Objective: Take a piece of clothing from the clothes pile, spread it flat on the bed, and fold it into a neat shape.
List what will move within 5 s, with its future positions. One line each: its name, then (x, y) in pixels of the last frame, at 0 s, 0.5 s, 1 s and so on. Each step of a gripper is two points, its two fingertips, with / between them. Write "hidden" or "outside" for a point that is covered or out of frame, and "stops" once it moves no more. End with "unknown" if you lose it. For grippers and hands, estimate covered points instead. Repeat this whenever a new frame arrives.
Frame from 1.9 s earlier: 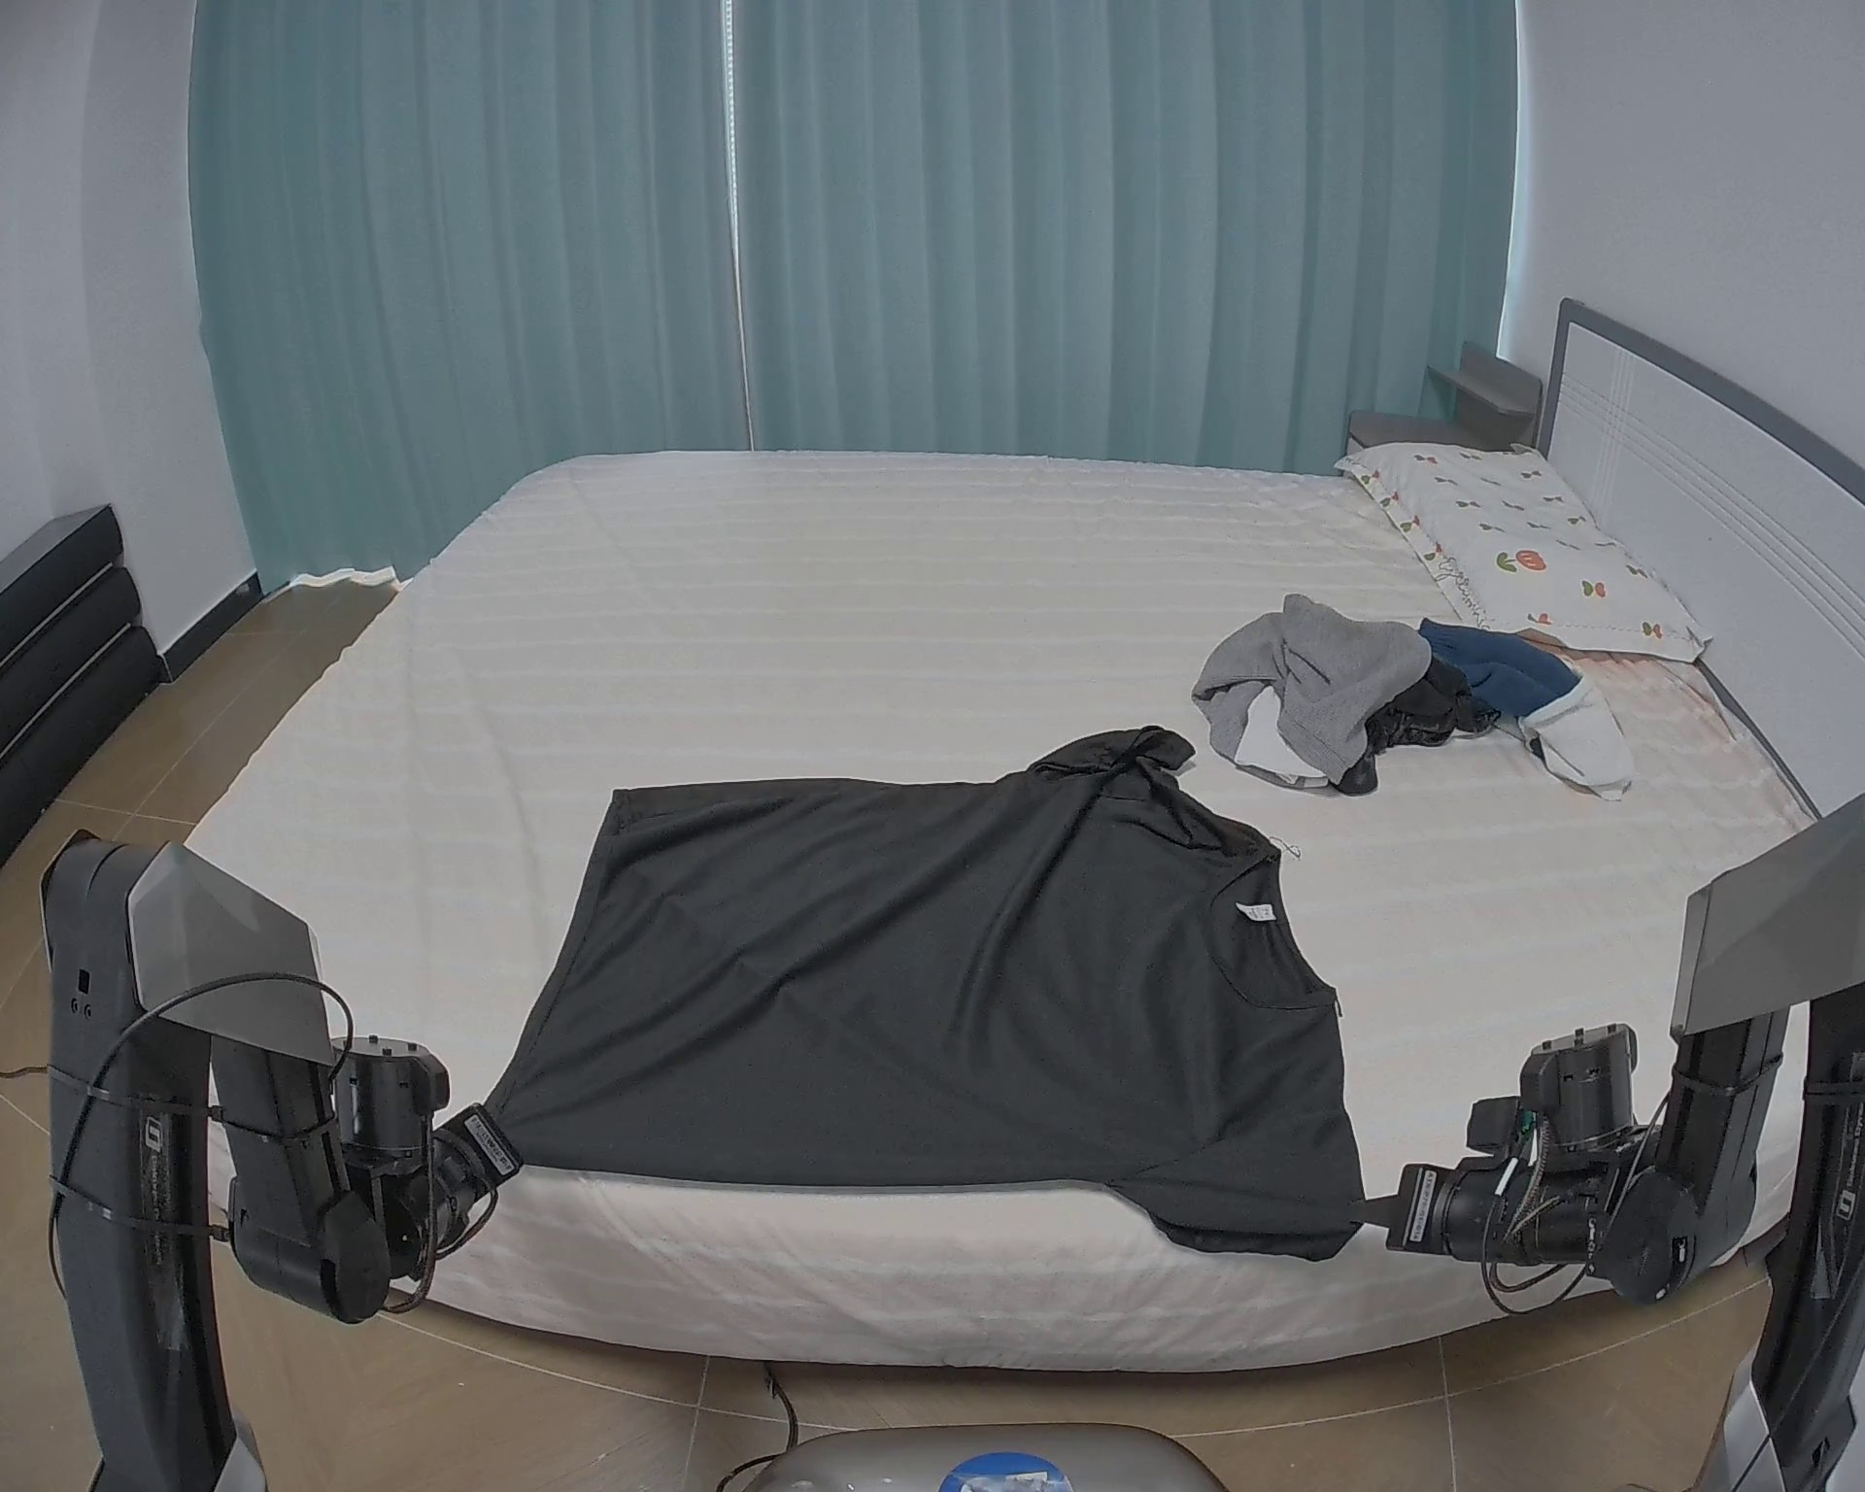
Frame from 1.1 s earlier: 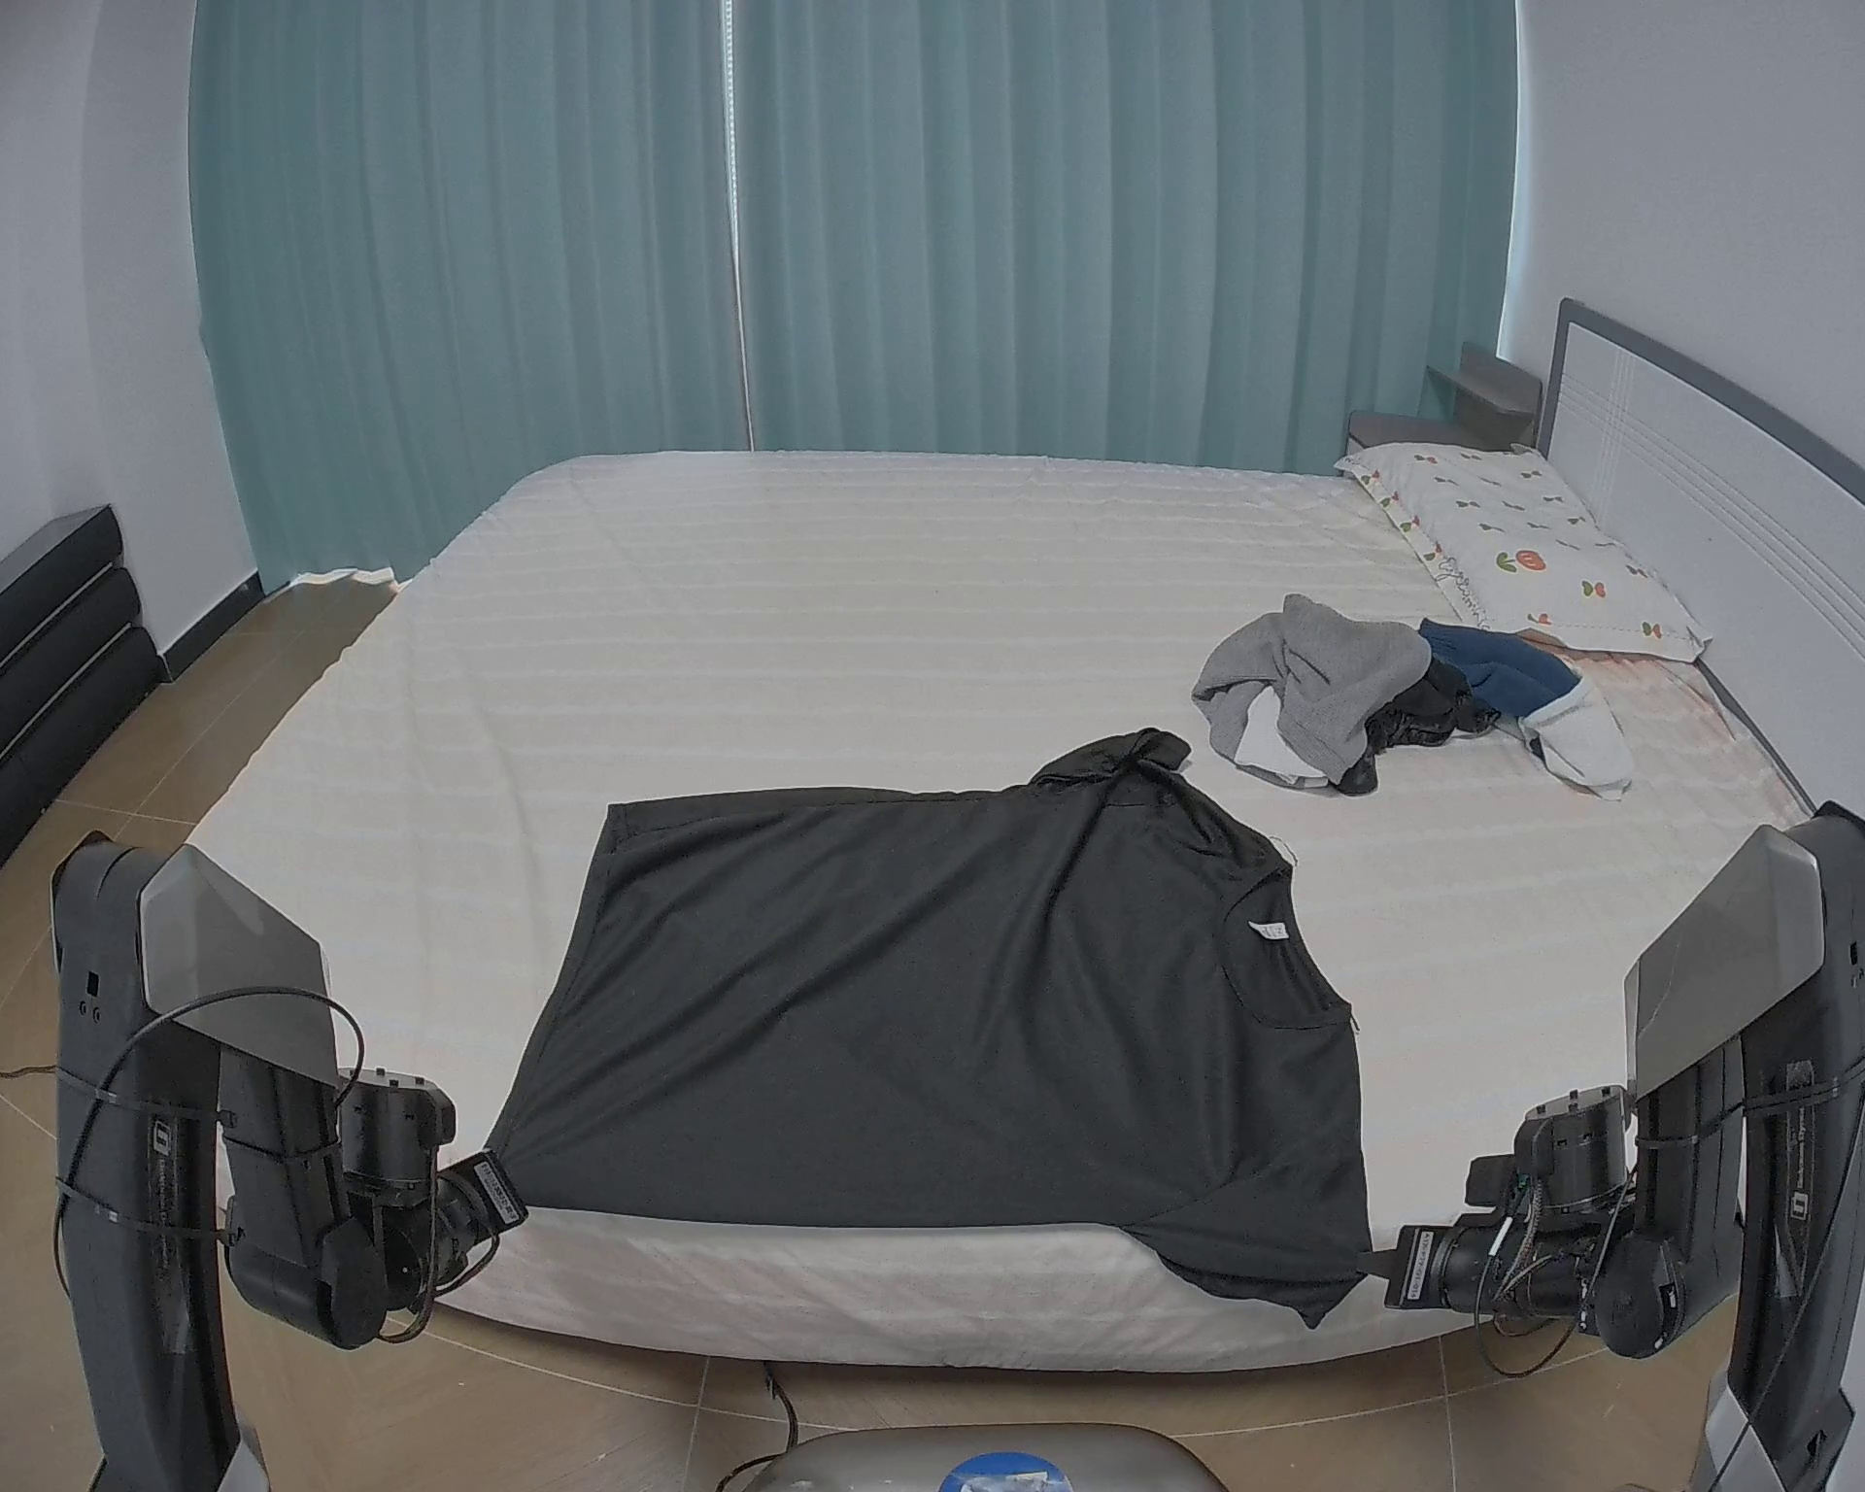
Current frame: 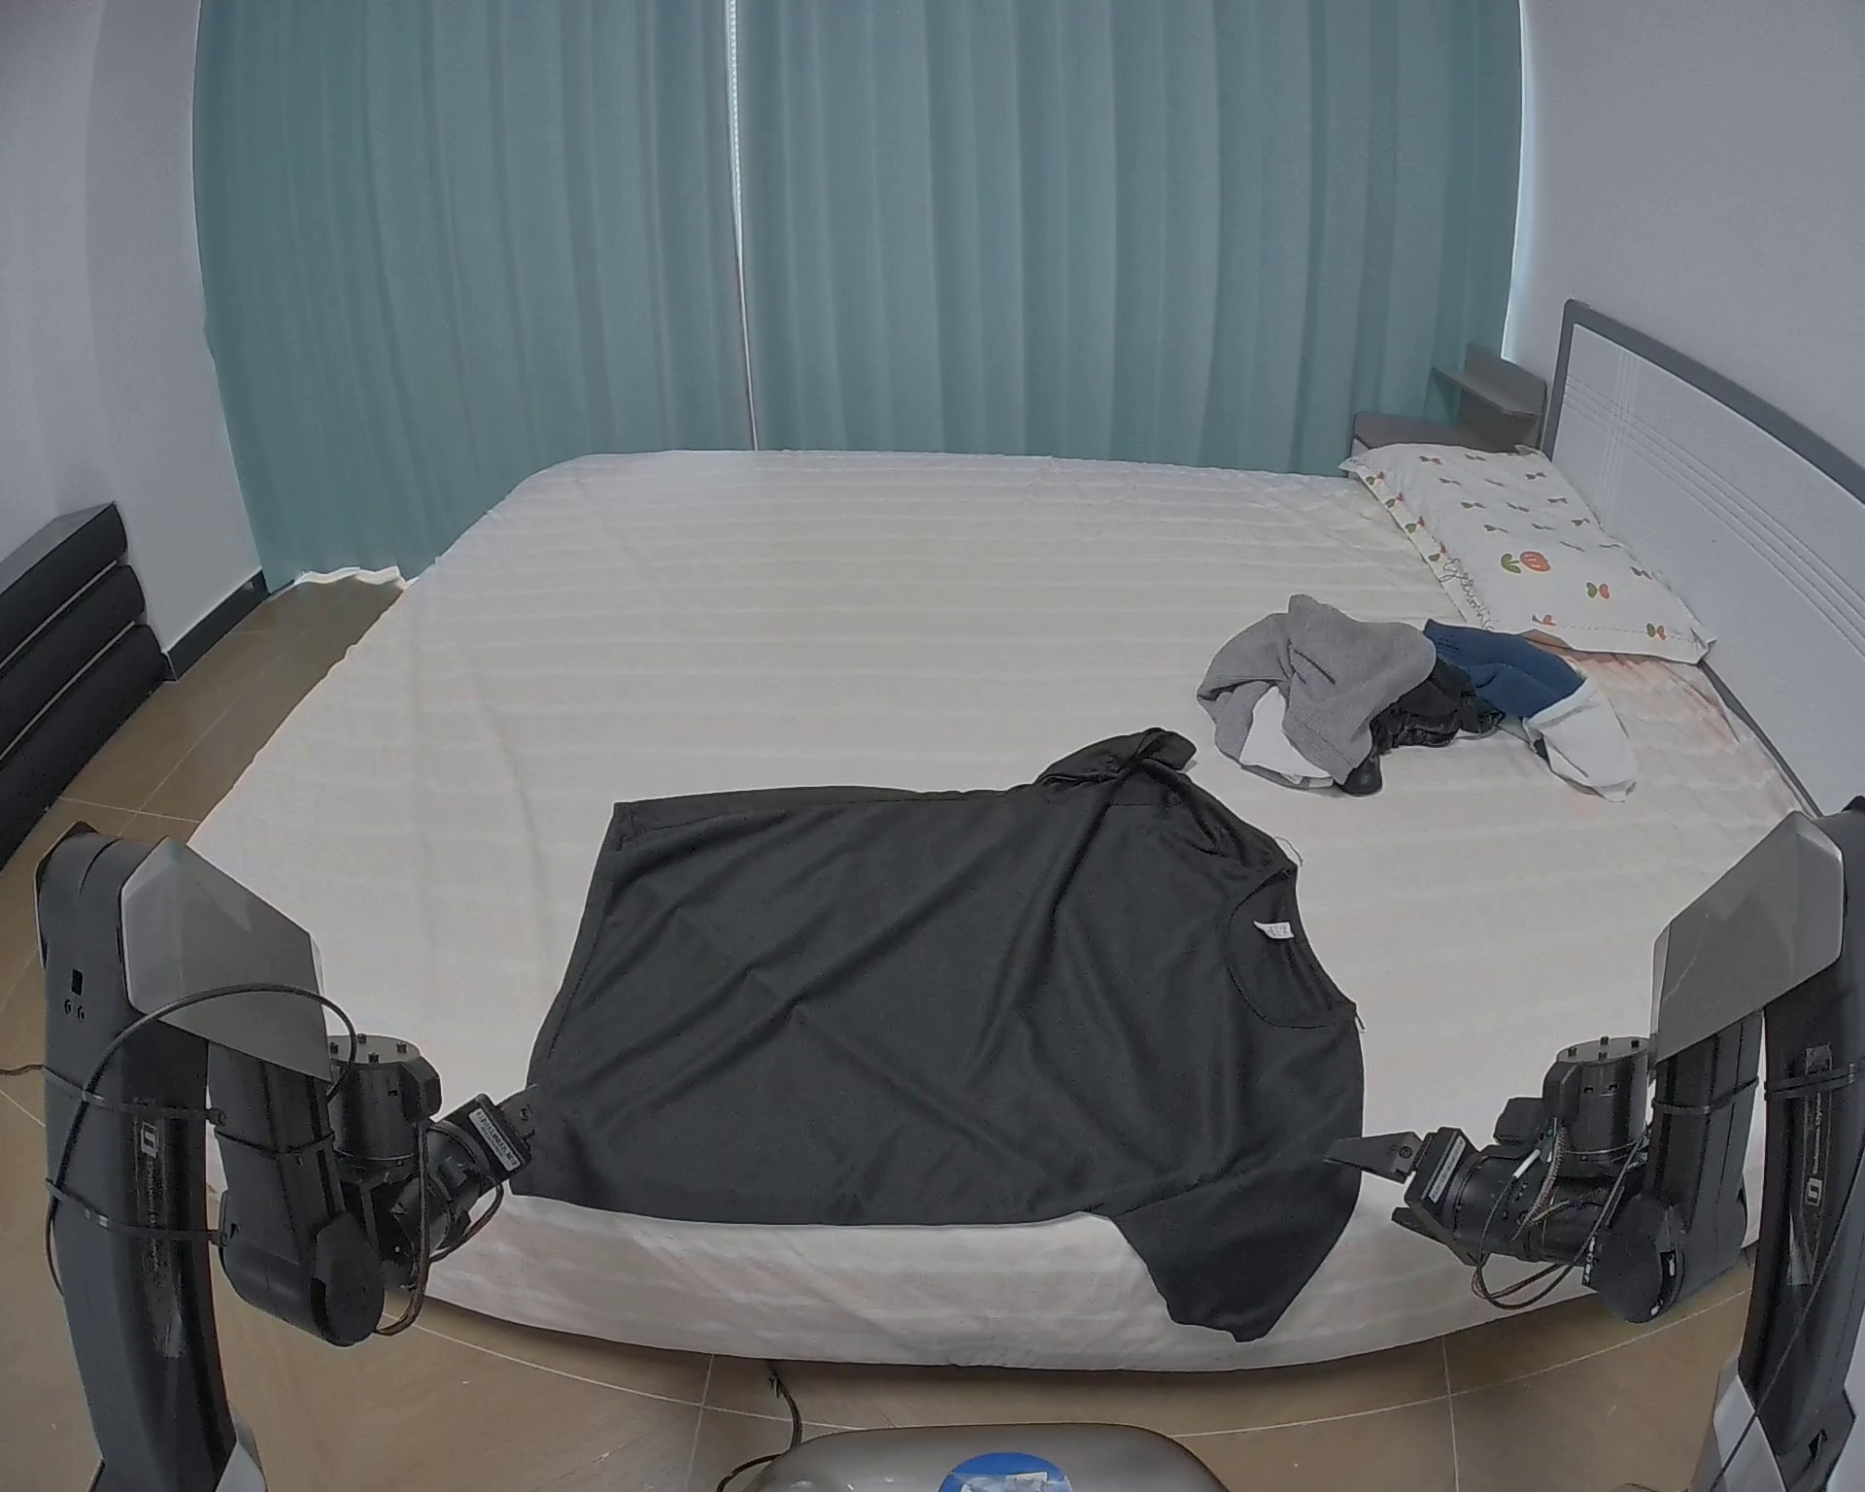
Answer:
black T-shirt: (965, 1023) (1020, 1032) (1025, 1078) (1030, 1124) (1016, 1142) (1000, 1149) stops
robot's left gripper: (437, 1154)/(530, 1096) (444, 1152)/(535, 1092) (465, 1150)/(556, 1088) (480, 1149)/(565, 1080) (495, 1146)/(581, 1075) (512, 1086)/(596, 1012) (560, 957)/(646, 882) (584, 919)/(659, 848) (592, 950)/(662, 877) (610, 910)/(625, 894) (587, 879)/(590, 875)
robot's right gripper: (1335, 1142)/(1396, 1203) (1339, 1115)/(1396, 1183) (1345, 1072)/(1391, 1153) (1341, 1076)/(1388, 1156) (1339, 1080)/(1387, 1159) (1338, 1081)/(1386, 1160) (1334, 1087)/(1385, 1163) (1326, 1097)/(1380, 1170) stops

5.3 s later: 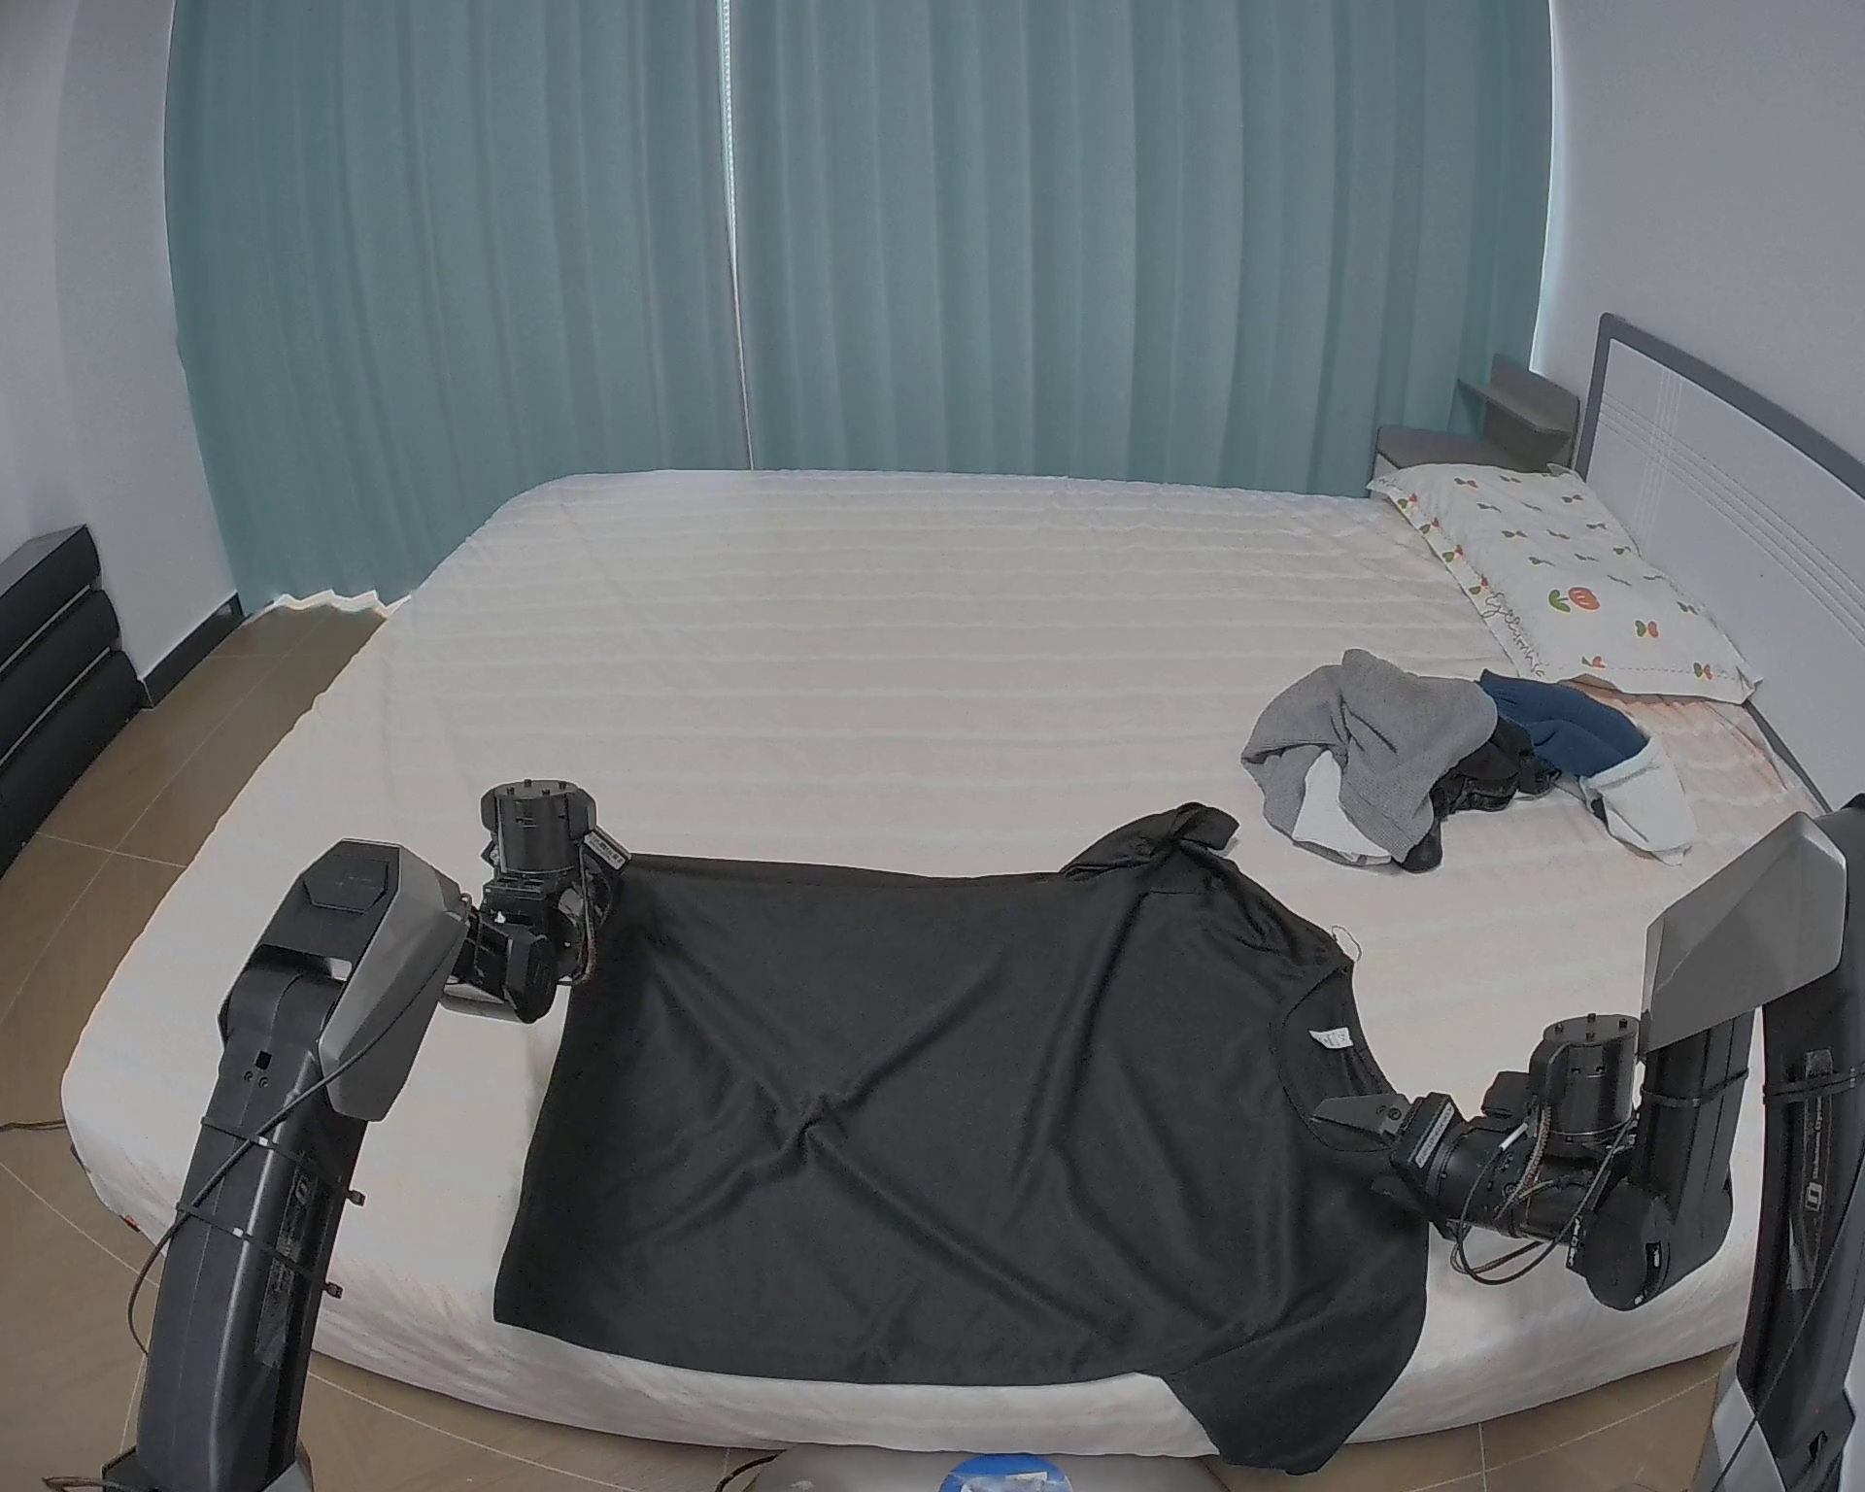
robot's left gripper: (574, 863)/(578, 858) (568, 872)/(573, 866) (523, 911)/(583, 828) (516, 1002)/(580, 910) (534, 1031)/(594, 936) (546, 1078)/(608, 987) stops
robot's right gripper: (1325, 1099)/(1379, 1170) (1325, 1099)/(1379, 1171) (1326, 1093)/(1380, 1166) (1326, 966)/(1384, 1043) (1241, 811)/(1317, 882) (1224, 834)/(1311, 876) (1249, 874)/(1285, 890) (1292, 855)/(1296, 857) (1306, 850)/(1311, 852) (1273, 848)/(1349, 895) (1308, 881)/(1371, 937)

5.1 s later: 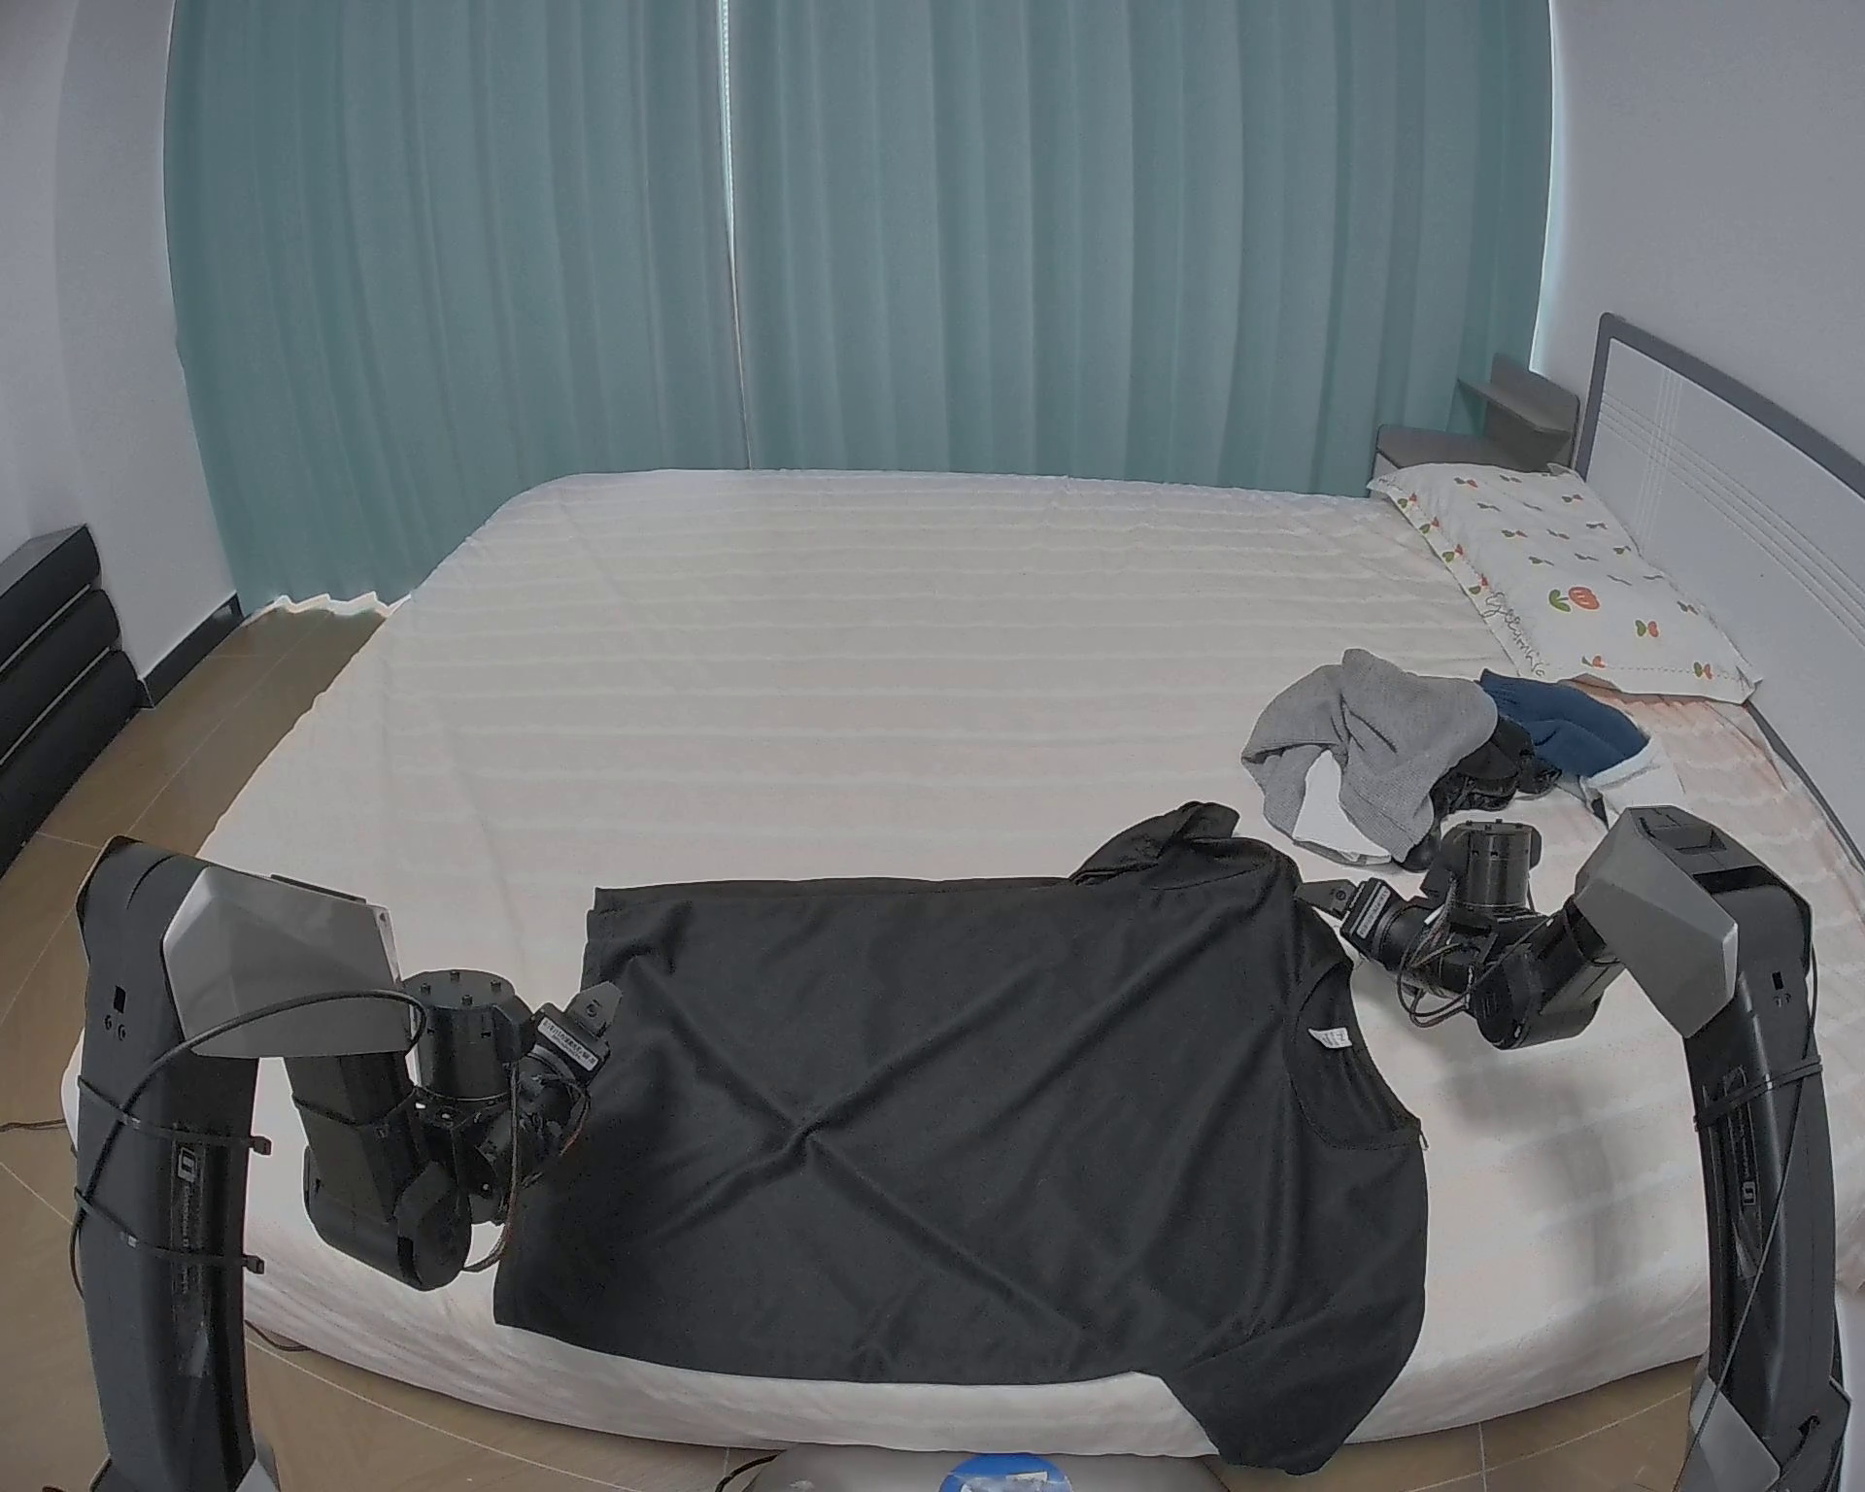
black T-shirt: (994, 1139) (994, 1139) (999, 1136) (999, 1136) (998, 1121) (993, 1056) (991, 1035) stops
robot's left gripper: (547, 1086)/(611, 996) (547, 1086)/(611, 996) (548, 1087)/(611, 997) (547, 1087)/(611, 997) (536, 1095)/(599, 1003) (561, 1096)/(633, 1011) (505, 1186)/(599, 1130) (508, 1215)/(609, 1169) (520, 1203)/(622, 1165) (545, 1186)/(550, 1183) (545, 1177)/(550, 1174)
robot's right gripper: (1304, 881)/(1368, 937) (1325, 911)/(1334, 919) (1356, 893)/(1359, 896) (1330, 870)/(1380, 925) (1354, 912)/(1412, 981) (1372, 1000)/(1424, 1072) (1363, 1058)/(1413, 1131) (1359, 1071)/(1409, 1143) (1358, 1072)/(1409, 1144) (1358, 1072)/(1409, 1145) (1373, 1056)/(1423, 1128)

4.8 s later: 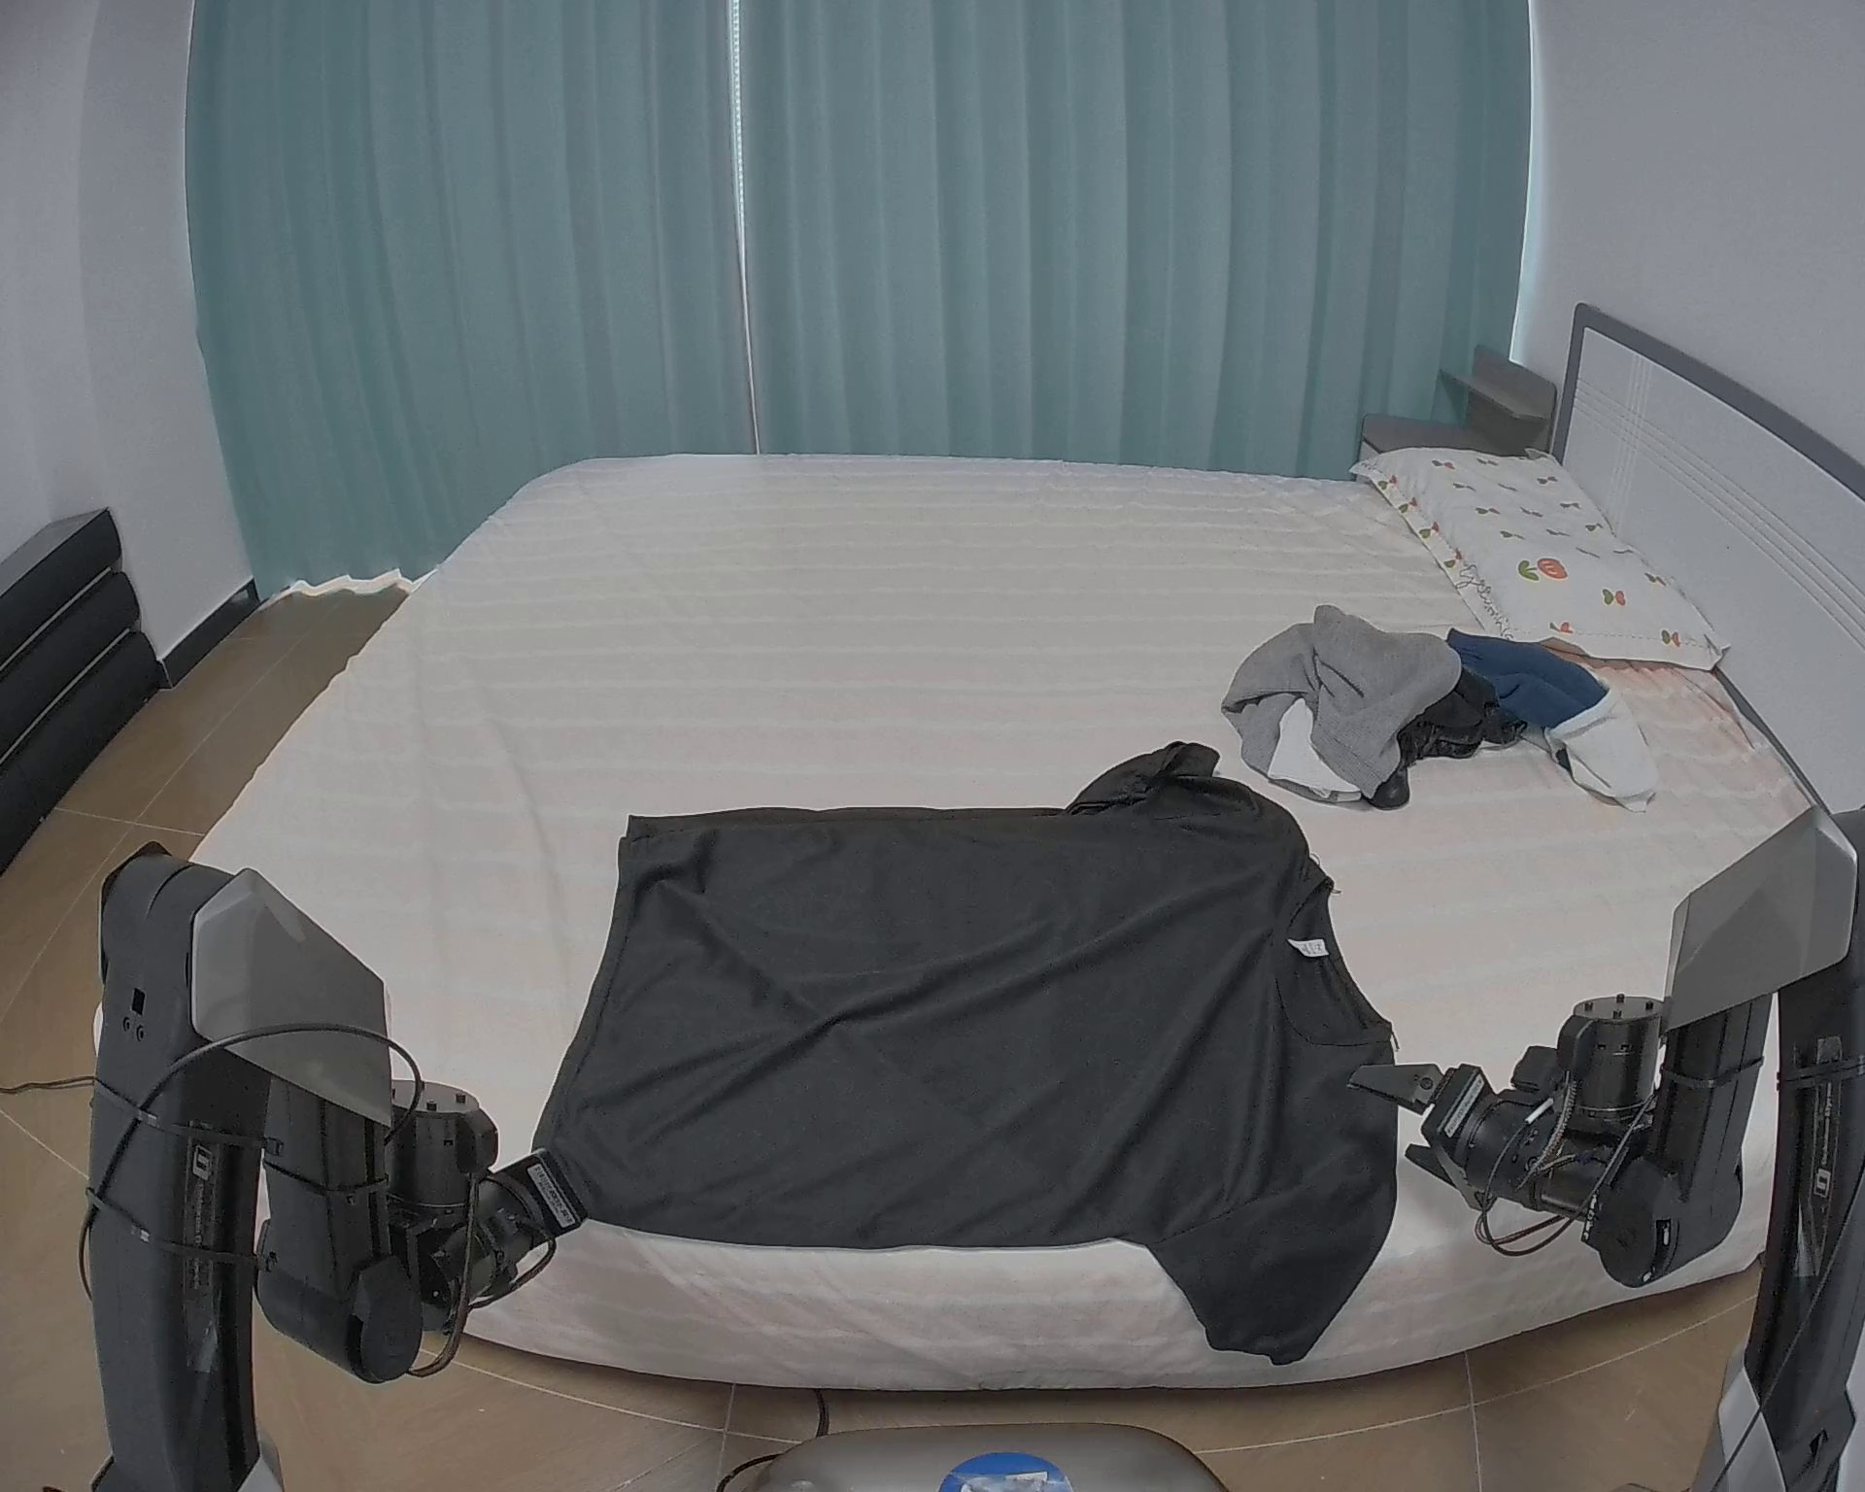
robot's left gripper: (544, 1181)/(549, 1179) (547, 1157)/(552, 1154) (549, 1141)/(554, 1137) (549, 1140)/(553, 1135) (550, 1137)/(555, 1133) (550, 1137)/(555, 1133) (551, 1137)/(555, 1133) (551, 1137)/(555, 1133) (551, 1137)/(555, 1133) (544, 1139)/(548, 1135) (525, 1152)/(530, 1149)
robot's right gripper: (1364, 1065)/(1414, 1138) (1369, 1062)/(1429, 1125) (1354, 1080)/(1388, 1106) (1355, 1036)/(1358, 1039) (1342, 980)/(1354, 990) (1350, 979)/(1411, 1034) (1320, 1091)/(1388, 1127) (1306, 1110)/(1378, 1137) (1321, 1130)/(1361, 1141) (1360, 1143)/(1364, 1144) (1419, 1177)/(1423, 1179)

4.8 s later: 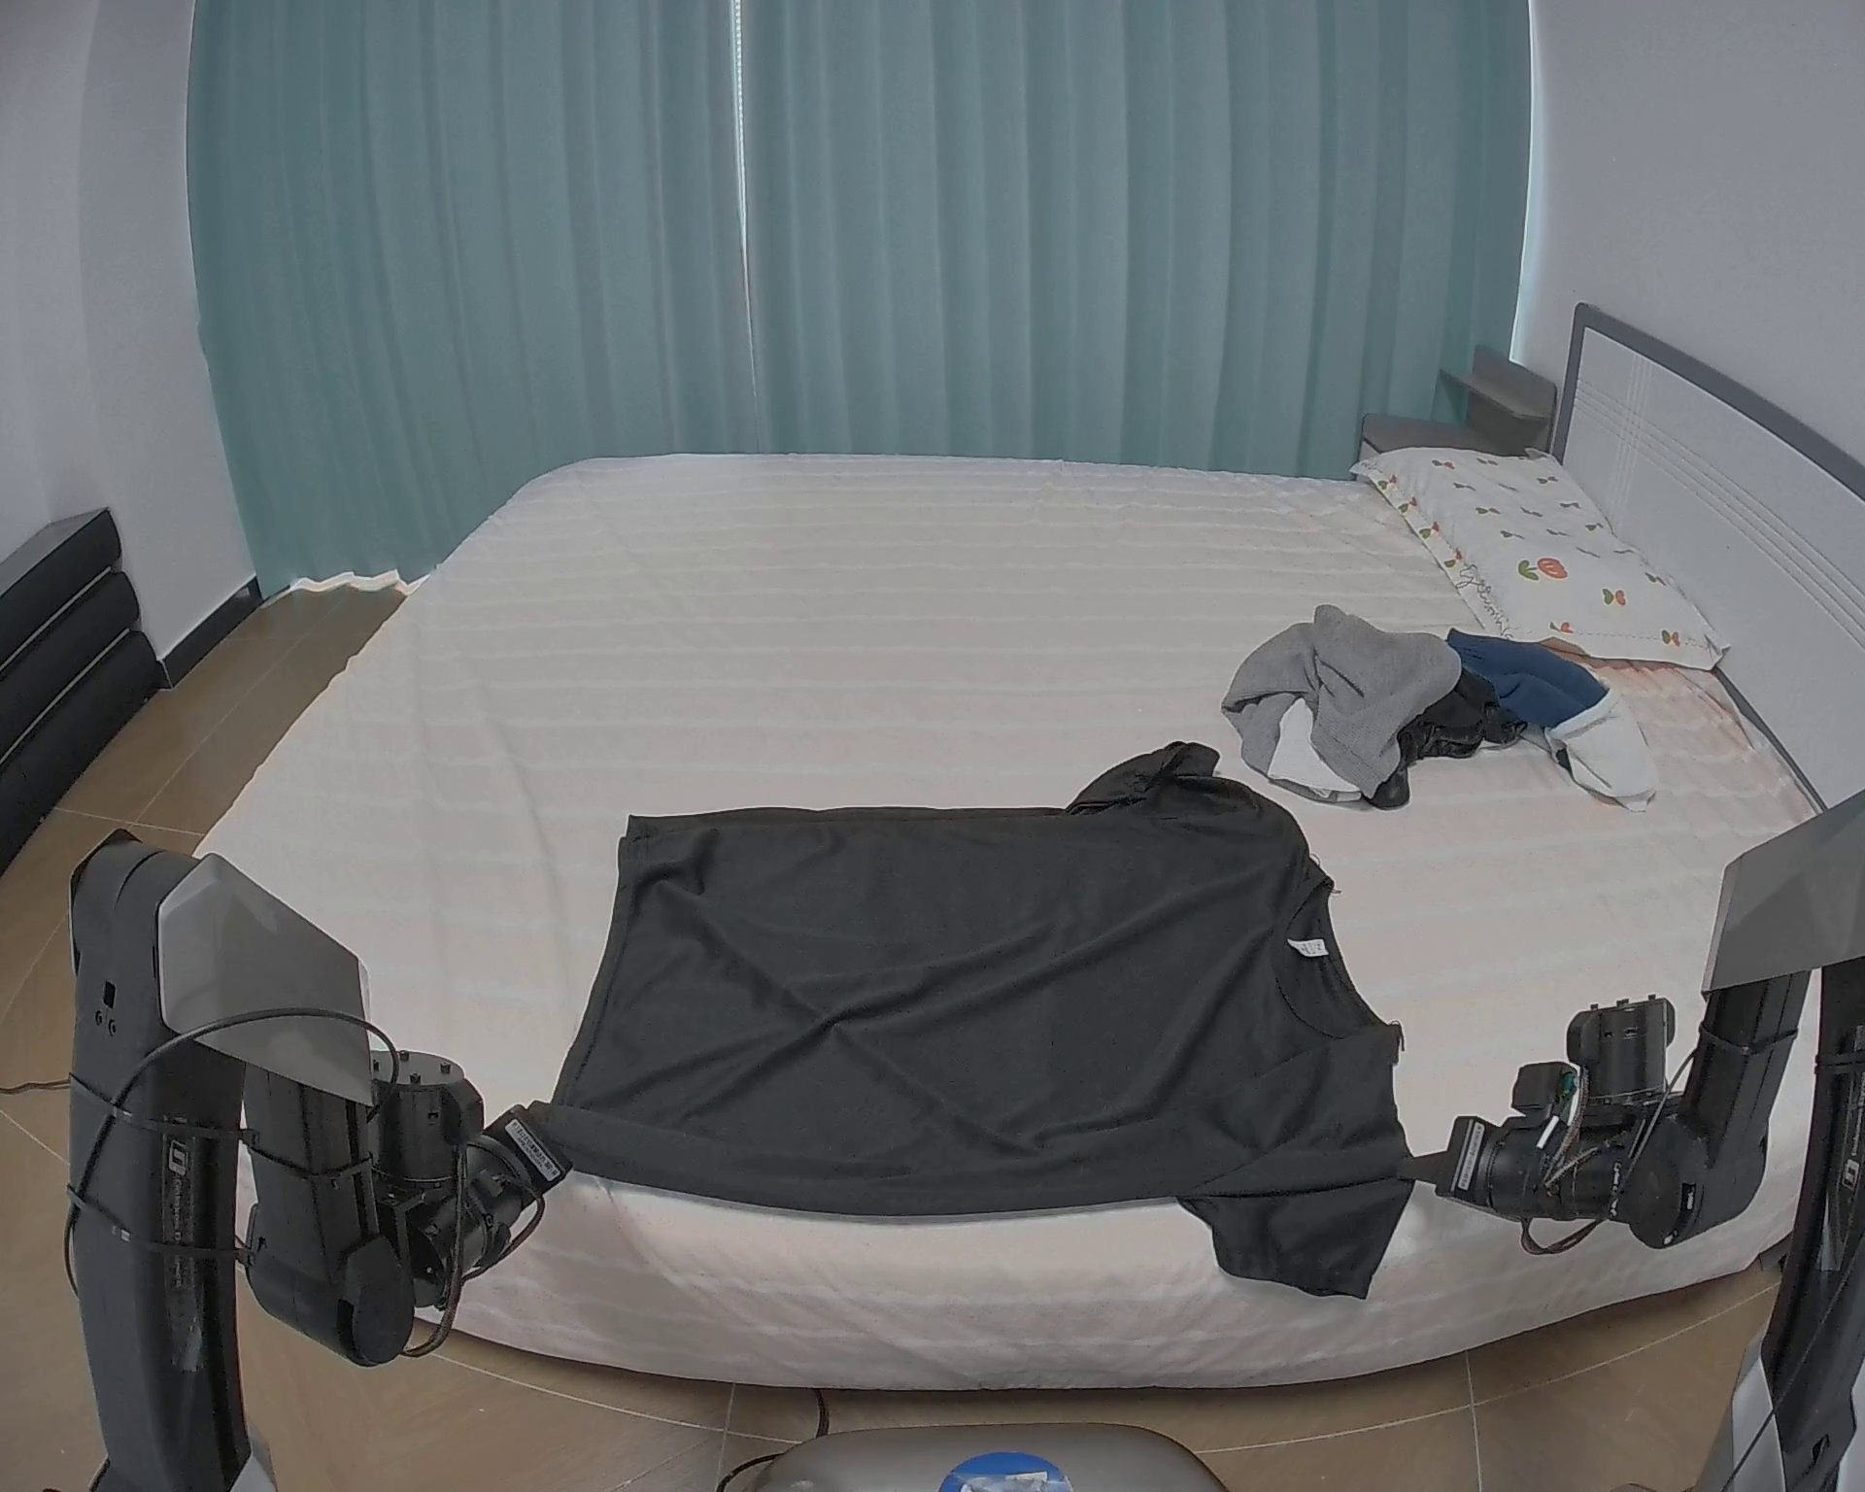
black T-shirt: (997, 1011) (997, 1020) (999, 1043) (1014, 1058) (1018, 1089) (1021, 1110) (1024, 1100) (1023, 1063) stops
robot's left gripper: (532, 1142)/(537, 1139) (506, 1171)/(512, 1169) (494, 1224)/(500, 1223) (520, 1257)/(526, 1255) (502, 1269)/(509, 1269) (486, 1327)/(493, 1328) (482, 1249)/(489, 1249) (474, 1146)/(480, 1144) (486, 1084)/(492, 1081) (504, 1069)/(509, 1066) (527, 1071)/(532, 1068)
robot's right gripper: (1404, 1154)/(1408, 1155) (1429, 1199)/(1434, 1200) (1445, 1234)/(1449, 1234) (1472, 1233)/(1477, 1233) (1479, 1266)/(1484, 1266) (1497, 1296)/(1502, 1295) (1506, 1249)/(1511, 1249) (1500, 1138)/(1505, 1138) (1493, 1112)/(1498, 1113) (1474, 1082)/(1478, 1082) (1430, 1058)/(1434, 1058)

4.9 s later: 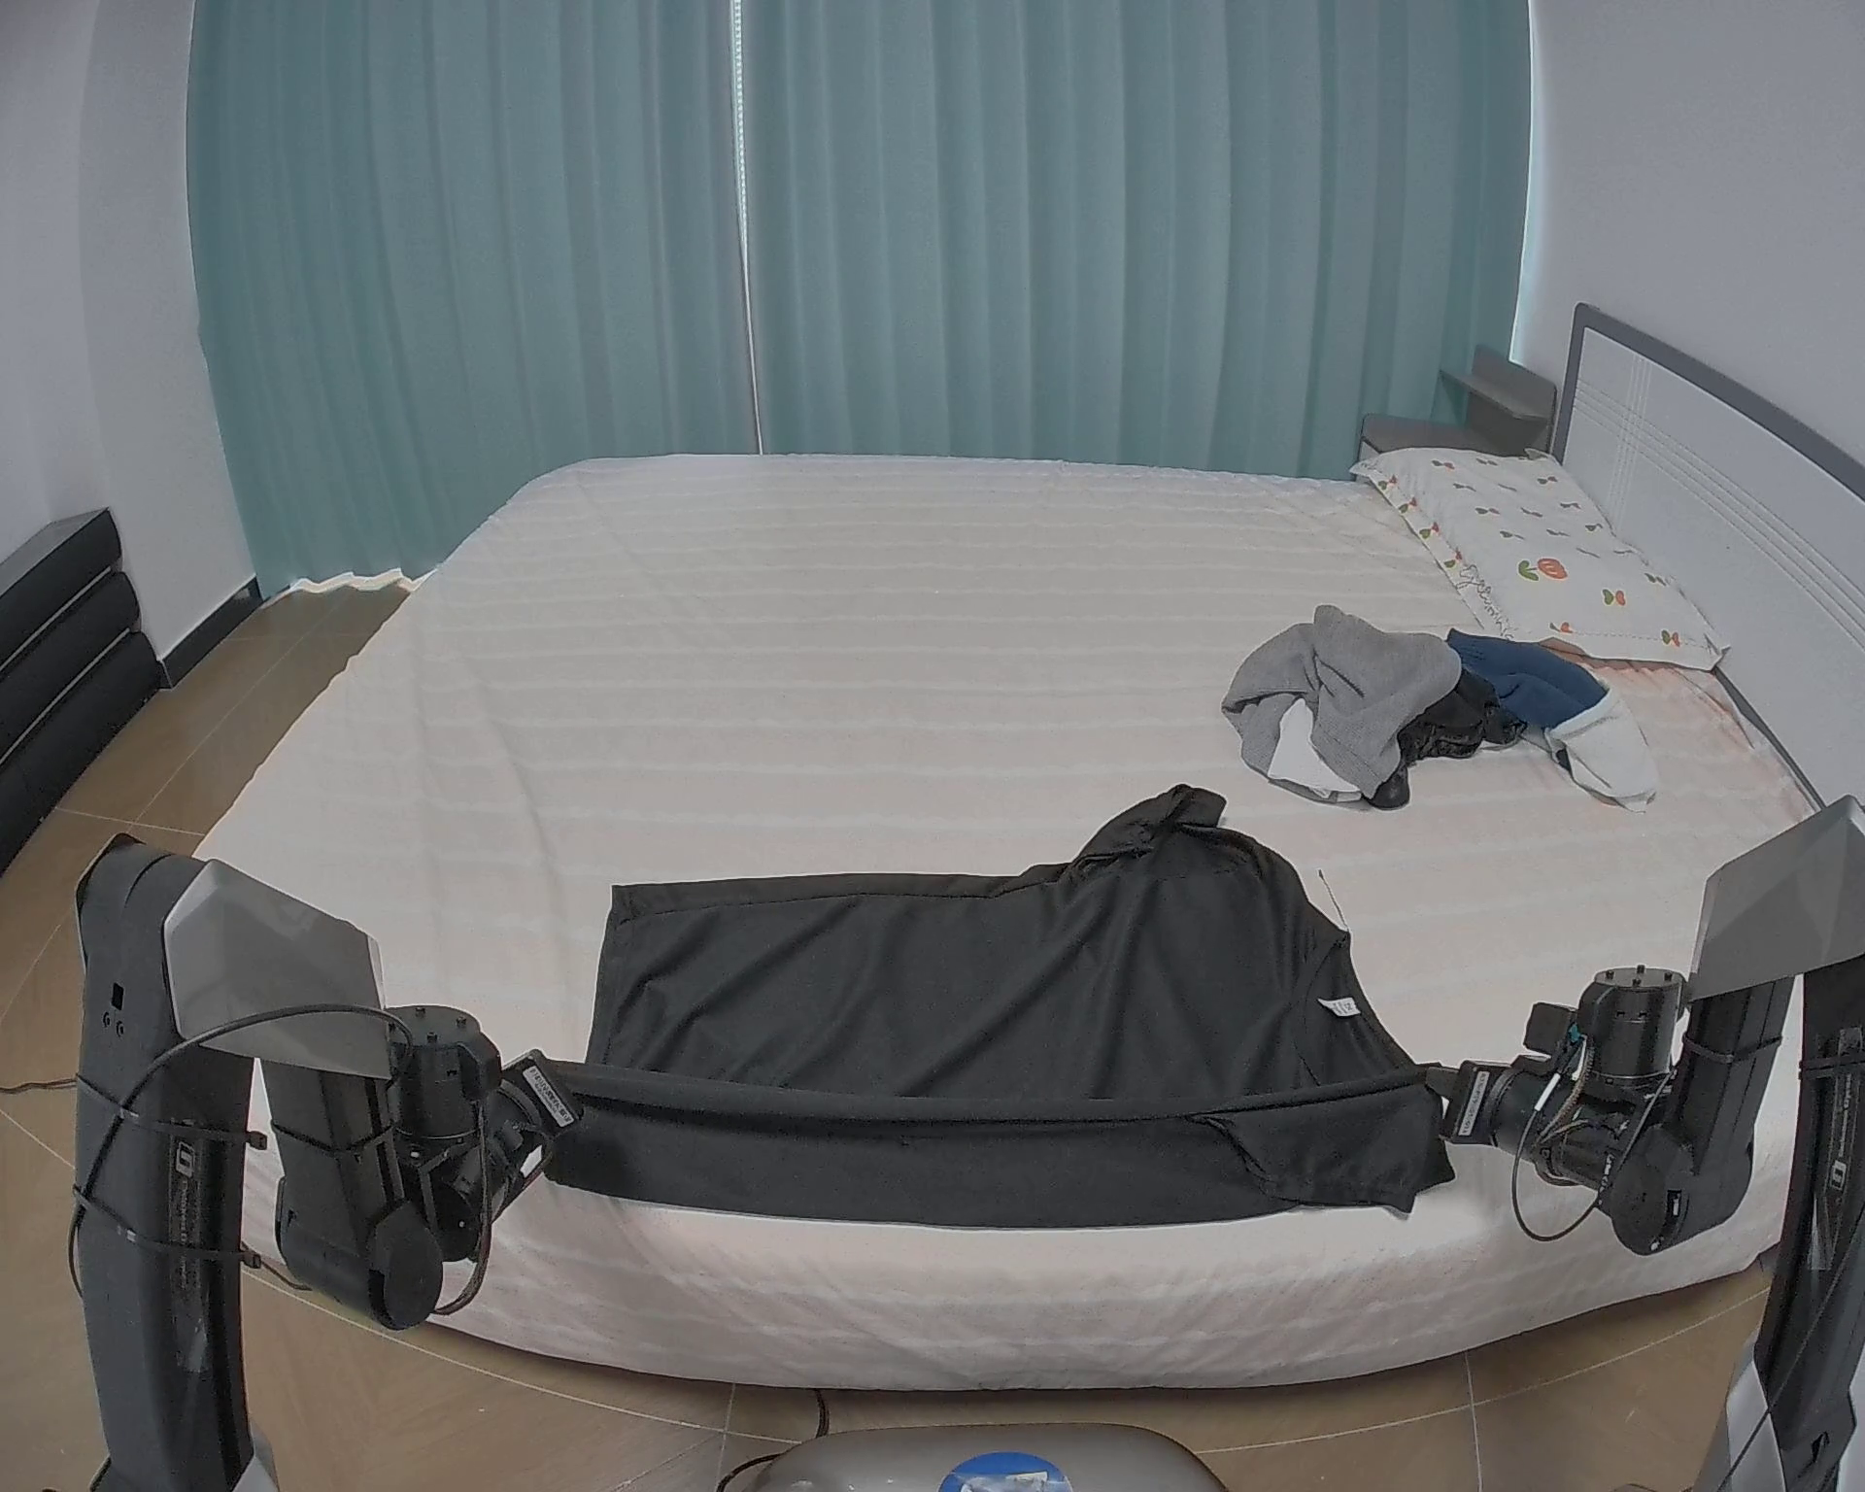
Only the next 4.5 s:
black T-shirt: (1020, 1052) (1017, 1046) (1017, 1046) (1017, 1046) (1017, 1051) (1019, 1078) (1020, 1104) stops
robot's left gripper: (523, 1071)/(528, 1068) (540, 1074)/(546, 1071) (547, 1070)/(553, 1067) (505, 1102)/(596, 1043) (483, 1091)/(552, 1008) (503, 1111)/(567, 1025) (598, 1139)/(681, 1062) (630, 1202)/(729, 1144) (613, 1134)/(707, 1068) (575, 1095)/(651, 1014)
robot's right gripper: (1440, 1062)/(1445, 1062) (1412, 1042)/(1417, 1043) (1405, 1039)/(1409, 1039) (1362, 1017)/(1443, 1045) (1403, 958)/(1446, 1035) (1413, 950)/(1445, 1034) (1409, 952)/(1443, 1035) stops

